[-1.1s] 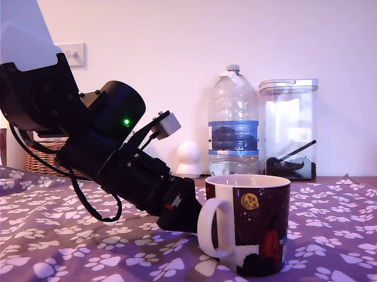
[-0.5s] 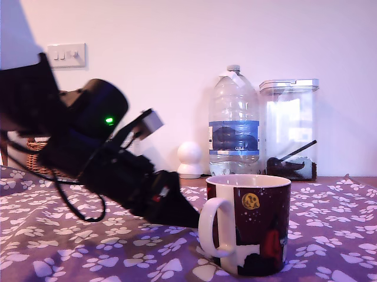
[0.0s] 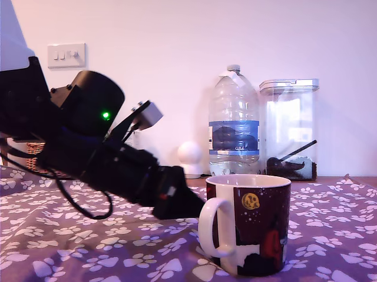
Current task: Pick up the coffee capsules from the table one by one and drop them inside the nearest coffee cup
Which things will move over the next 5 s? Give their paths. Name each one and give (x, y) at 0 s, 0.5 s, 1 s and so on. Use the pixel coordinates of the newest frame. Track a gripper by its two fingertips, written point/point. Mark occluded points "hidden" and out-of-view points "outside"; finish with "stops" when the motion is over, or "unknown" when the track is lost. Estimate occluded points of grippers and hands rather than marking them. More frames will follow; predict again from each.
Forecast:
cream coffee capsule: hidden hidden hidden hidden hidden hidden (220, 160) (223, 140) (227, 161) (236, 164) (245, 161)
black robot gripper: (213, 215)/(207, 207) (224, 202)/(215, 196) (233, 209)/(221, 203) (233, 222)/(223, 216) (232, 217)/(224, 212) (232, 212)/(225, 208) (223, 176)/(217, 174) (225, 145)/(219, 146) (228, 168)/(223, 166) (236, 170)/(231, 167) (244, 167)/(240, 165)

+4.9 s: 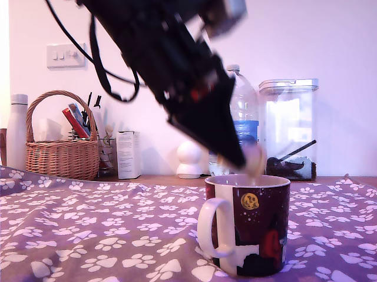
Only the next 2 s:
cream coffee capsule: (243, 159) (250, 169) hidden hidden hidden
black robot gripper: (243, 165)/(239, 163) (248, 175)/(243, 172) (257, 172)/(248, 166) (234, 136)/(227, 133) (210, 100)/(205, 100)

